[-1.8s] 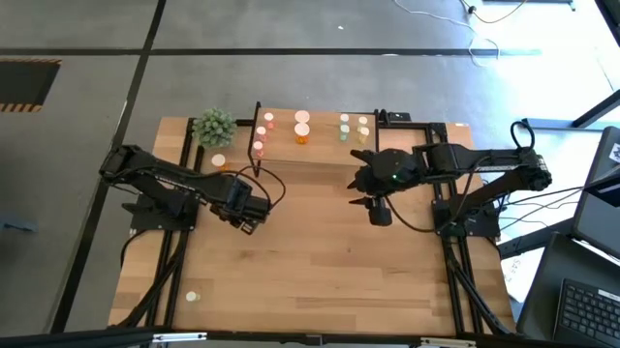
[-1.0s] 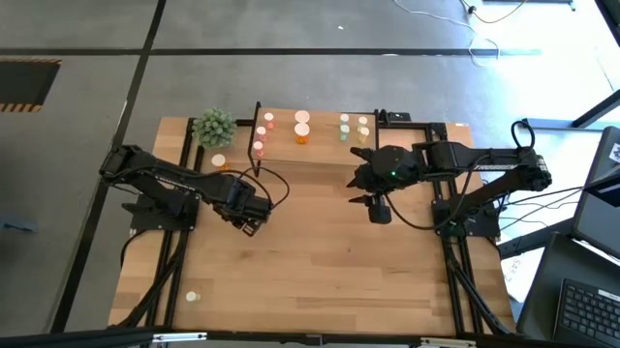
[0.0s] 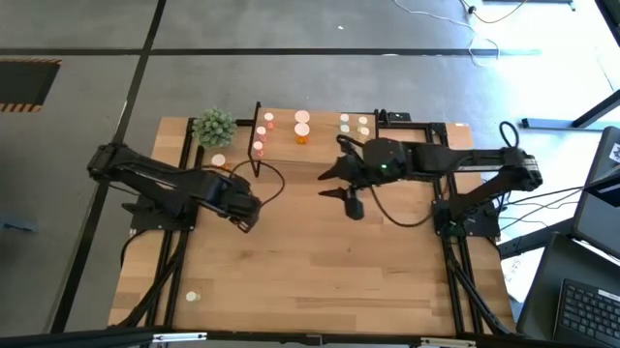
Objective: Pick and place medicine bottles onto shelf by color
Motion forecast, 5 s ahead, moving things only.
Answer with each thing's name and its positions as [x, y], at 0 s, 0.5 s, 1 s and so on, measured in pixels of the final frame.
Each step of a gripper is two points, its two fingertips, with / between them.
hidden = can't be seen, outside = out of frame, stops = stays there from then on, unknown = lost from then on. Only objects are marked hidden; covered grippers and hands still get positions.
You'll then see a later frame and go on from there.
robot's right gripper: [320, 194]/[319, 180] [296, 208]/[294, 194] [278, 218]/[276, 205] [271, 226]/[269, 213] [272, 225]/[270, 213] [308, 217]/[305, 204] [343, 214]/[340, 201] [350, 213]/[347, 200] stops

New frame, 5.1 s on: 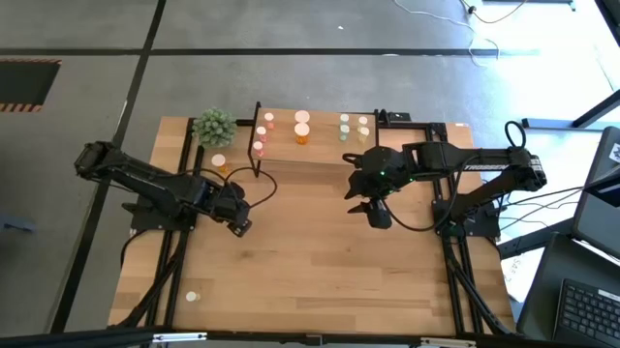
green bottle with white cap: hidden hidden hidden hidden hidden hidden [268, 213] [281, 202] stops
robot's left gripper: [232, 213]/[242, 221] [233, 214]/[242, 222] [234, 214]/[243, 222] [235, 213]/[243, 221] [237, 216]/[242, 220] [246, 218]/[250, 222] [266, 208]/[269, 213] [279, 198]/[281, 204] [284, 197]/[286, 204] stops
robot's right gripper: [348, 212]/[345, 199] [348, 212]/[345, 199] [348, 212]/[345, 199] [348, 212]/[345, 199] [348, 212]/[345, 199] [348, 212]/[345, 199] [344, 211]/[340, 198] [319, 200]/[318, 187] [300, 209]/[300, 196] [289, 212]/[289, 199] [288, 211]/[288, 200]

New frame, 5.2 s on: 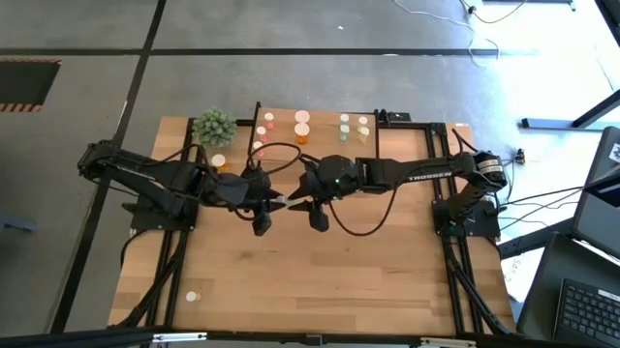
green bottle with white cap: [286, 201] [286, 201] [286, 201] [287, 201] [287, 201] [287, 201] [287, 200] [295, 187] [307, 173] [320, 159] [334, 152]
robot's left gripper: [284, 197]/[286, 204] [284, 197]/[286, 205] [284, 198]/[286, 206] [285, 197]/[287, 205] [285, 196]/[287, 205] [284, 193]/[286, 204] [276, 186]/[278, 198] [265, 179]/[266, 190] stops
robot's right gripper: [288, 209]/[288, 201] [288, 209]/[288, 202] [288, 209]/[288, 202] [289, 209]/[288, 202] [288, 209]/[288, 201] [288, 209]/[288, 201] [289, 208]/[289, 200] [294, 196]/[294, 189] [309, 177]/[309, 169] [320, 167]/[322, 159] [338, 158]/[340, 150]

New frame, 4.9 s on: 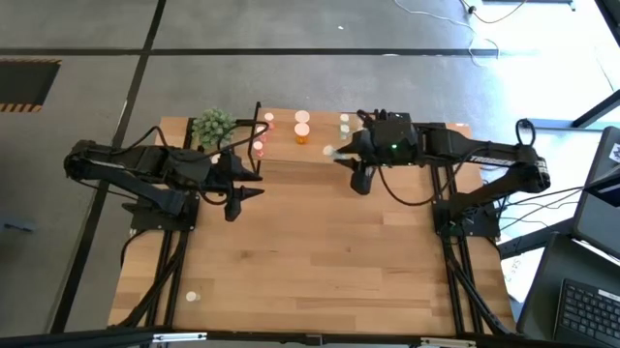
green bottle with white cap: [332, 153] [341, 151] [348, 147] [344, 153] stops
robot's right gripper: [333, 162]/[335, 154] [340, 158]/[342, 151] [343, 154]/[347, 147] [338, 161]/[342, 156] [340, 159]/[345, 155] stops

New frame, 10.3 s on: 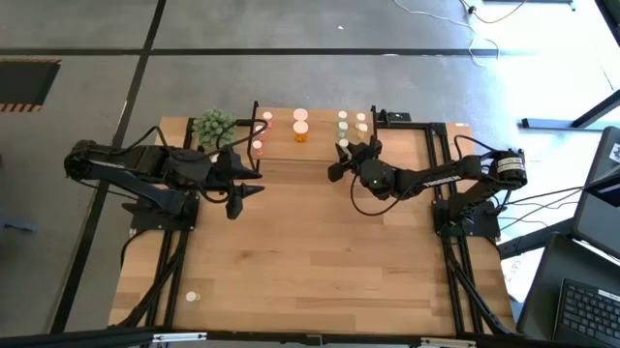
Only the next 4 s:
robot's right gripper: [336, 145]/[342, 142] [335, 146]/[343, 142] [335, 147]/[342, 143] [335, 147]/[342, 142] [336, 148]/[343, 143] [337, 146]/[345, 141] [337, 144]/[345, 139] [337, 143]/[345, 138] [346, 143]/[354, 137]

